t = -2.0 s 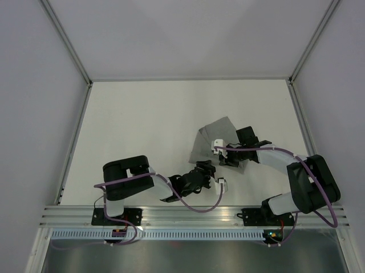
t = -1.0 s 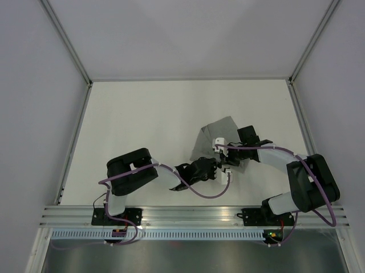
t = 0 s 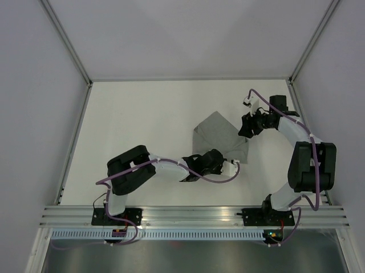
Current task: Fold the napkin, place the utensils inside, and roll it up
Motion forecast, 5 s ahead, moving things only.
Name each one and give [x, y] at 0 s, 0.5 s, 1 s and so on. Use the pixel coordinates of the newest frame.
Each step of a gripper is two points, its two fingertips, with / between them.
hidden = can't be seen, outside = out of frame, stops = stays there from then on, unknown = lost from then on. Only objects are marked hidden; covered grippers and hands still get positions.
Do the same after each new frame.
grey cloth napkin: [220, 140] [219, 140] [216, 144] [216, 146] [217, 151] [217, 152] [217, 152] [217, 152] [217, 152] [215, 150] [214, 148]
robot's left gripper: [216, 161]/[216, 161] [218, 163]/[218, 163] [222, 166]/[222, 166] [220, 165]/[220, 165] [221, 167]/[221, 167] [219, 166]/[219, 166] [219, 166]/[219, 166] [219, 166]/[219, 166] [219, 165]/[219, 165] [214, 152]/[216, 152] [195, 132]/[199, 132]
robot's right gripper: [238, 134]/[244, 129] [241, 146]/[243, 144] [239, 142]/[240, 142] [235, 141]/[237, 140] [235, 137]/[238, 135] [237, 141]/[240, 136] [228, 166]/[229, 157] [225, 169]/[225, 161] [224, 162]/[224, 162] stops

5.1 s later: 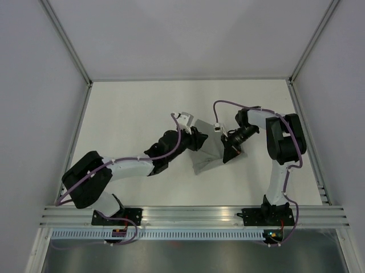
grey cloth napkin: [213, 147] [213, 147] [213, 147] [213, 147] [217, 146] [218, 148] [217, 151] [216, 155] [214, 154] [214, 149] [214, 146]
robot's left gripper: [202, 133]/[207, 134] [215, 151]/[219, 158] [221, 161]/[222, 169] [222, 162]/[222, 162] [224, 161]/[224, 161] [225, 162]/[225, 162] [222, 162]/[222, 162] [219, 166]/[219, 166] [217, 166]/[217, 166] [203, 148]/[205, 148] [190, 138]/[195, 140]
robot's right gripper: [223, 161]/[223, 161] [223, 162]/[223, 162] [223, 162]/[223, 162] [223, 161]/[223, 161] [225, 157]/[227, 154] [242, 134]/[247, 129] [234, 159]/[238, 150] [228, 169]/[229, 158] [223, 165]/[223, 164] [222, 157]/[222, 157] [222, 154]/[222, 154]

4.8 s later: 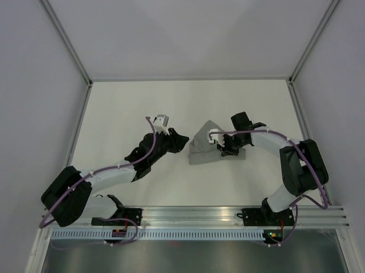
grey cloth napkin: [214, 146] [214, 145] [214, 145] [214, 145] [216, 145] [217, 145] [217, 146] [217, 146] [218, 147] [220, 151] [224, 160]
robot's left gripper: [185, 137]/[189, 137] [204, 152]/[208, 157] [216, 159]/[218, 167] [212, 156]/[213, 162] [213, 157]/[213, 157] [215, 160]/[215, 160] [215, 160]/[215, 160] [215, 160]/[215, 160] [217, 162]/[217, 162] [221, 164]/[221, 164] [224, 170]/[224, 170]
robot's right gripper: [222, 154]/[222, 154] [222, 154]/[222, 154] [222, 154]/[222, 154] [222, 154]/[222, 154] [223, 154]/[223, 151] [243, 135]/[247, 129] [245, 157]/[248, 152] [245, 159]/[245, 159] [248, 154]/[248, 154] [249, 149]/[249, 149] [252, 139]/[256, 135]

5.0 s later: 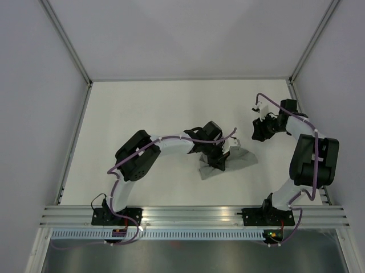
robot's left gripper: [224, 171]/[224, 171] [217, 175]/[217, 175] [218, 175]/[218, 175] [218, 175]/[218, 175] [213, 165]/[215, 165] [189, 135]/[191, 135] [202, 147]/[206, 151] [214, 168]/[216, 174] [216, 171]/[216, 171] [216, 170]/[216, 170] [217, 168]/[217, 168]
robot's right gripper: [252, 138]/[256, 134] [246, 151]/[249, 142] [232, 172]/[231, 161] [228, 179]/[227, 169] [226, 171]/[226, 170] [226, 169]/[226, 168] [226, 168]/[226, 168] [226, 168]/[225, 167] [226, 168]/[225, 167] [227, 167]/[227, 166] [232, 162]/[232, 158]

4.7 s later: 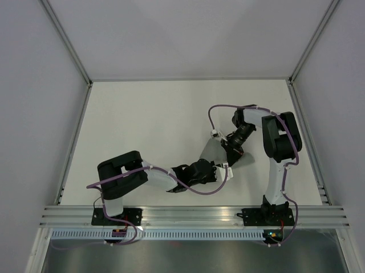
robot's left gripper: [217, 169]/[217, 169] [216, 167]/[216, 167] [214, 164]/[214, 164] [213, 164]/[213, 164] [211, 164]/[211, 164] [211, 165]/[211, 165] [209, 163]/[209, 163] [198, 154]/[200, 155] [203, 144]/[206, 147] [214, 156]/[216, 165] [218, 156]/[219, 163]
robot's right gripper: [229, 165]/[229, 165] [235, 156]/[234, 151] [237, 159]/[238, 149] [227, 162]/[227, 150] [226, 167]/[225, 155] [225, 170]/[224, 159] [224, 165]/[223, 162] [226, 160]/[226, 158] stops

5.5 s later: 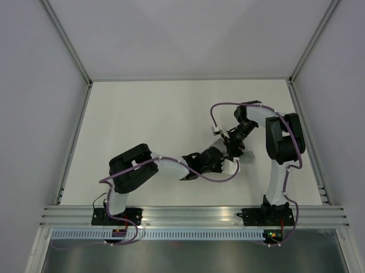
robot's left gripper: [220, 160]/[220, 160] [218, 163]/[218, 163] [216, 163]/[216, 163] [215, 164]/[215, 164] [215, 164]/[215, 164] [214, 164]/[215, 165] [210, 159]/[212, 161] [196, 148]/[202, 153] [180, 131]/[191, 138] [207, 147]/[213, 160] [213, 155]/[216, 169]
robot's right gripper: [229, 161]/[228, 157] [238, 143]/[239, 136] [234, 160]/[235, 149] [226, 163]/[226, 151] [224, 167]/[223, 156] [224, 164]/[223, 161] [223, 160]/[223, 158] stops

